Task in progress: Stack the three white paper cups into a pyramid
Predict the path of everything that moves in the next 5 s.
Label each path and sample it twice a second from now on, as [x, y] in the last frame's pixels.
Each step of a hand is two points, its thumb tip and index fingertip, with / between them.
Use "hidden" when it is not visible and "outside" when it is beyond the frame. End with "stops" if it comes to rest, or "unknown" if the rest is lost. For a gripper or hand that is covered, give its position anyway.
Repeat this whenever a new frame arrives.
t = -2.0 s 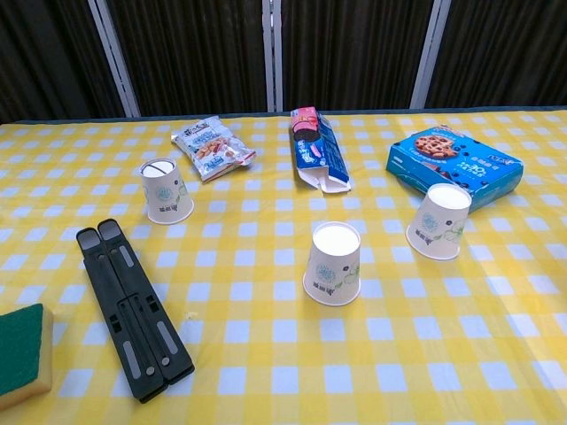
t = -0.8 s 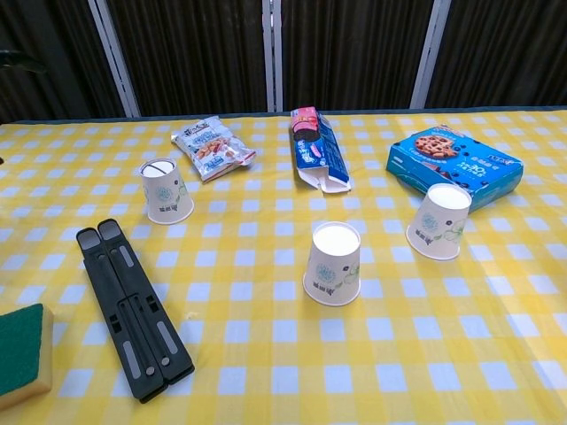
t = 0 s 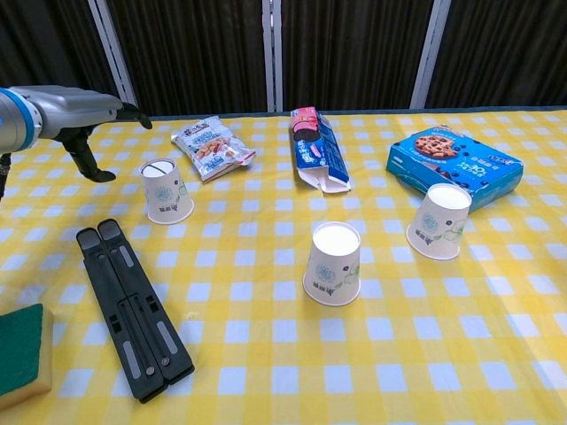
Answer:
white paper cup with black line marking: [166, 191] [166, 191] [166, 191] [167, 194] [201, 199] [233, 247] [260, 267] [276, 266] stops
left robot hand: [114, 177]/[150, 127] [132, 186]/[163, 145] [144, 188]/[167, 158] [146, 189]/[167, 161] [174, 194]/[204, 161] [206, 242]/[240, 210] [234, 262]/[267, 228] [251, 262]/[281, 228] [239, 257]/[288, 183] [225, 251]/[276, 167] outside

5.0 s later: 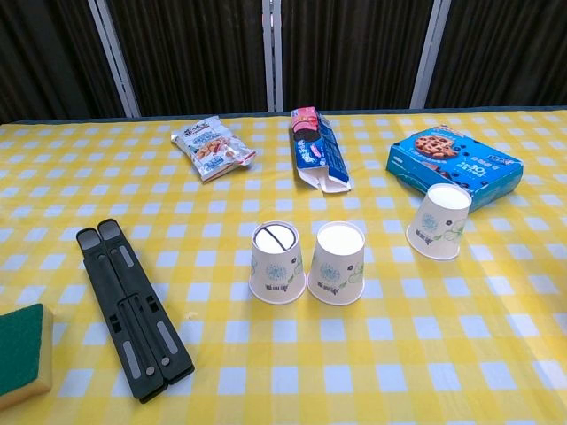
white paper cup: [439, 222] [439, 222] [439, 222] [440, 222] [422, 206] [358, 171] [305, 175] [291, 209] [294, 208] [306, 213] [306, 212]
right robot hand: outside [490, 263]/[439, 169] [447, 220]/[415, 166] [460, 224]/[433, 188] [441, 204]/[415, 171] [378, 170]/[348, 132] [324, 174]/[292, 131] [309, 207]/[276, 166] [312, 207]/[279, 165] [324, 211]/[292, 170] [327, 212]/[284, 152]

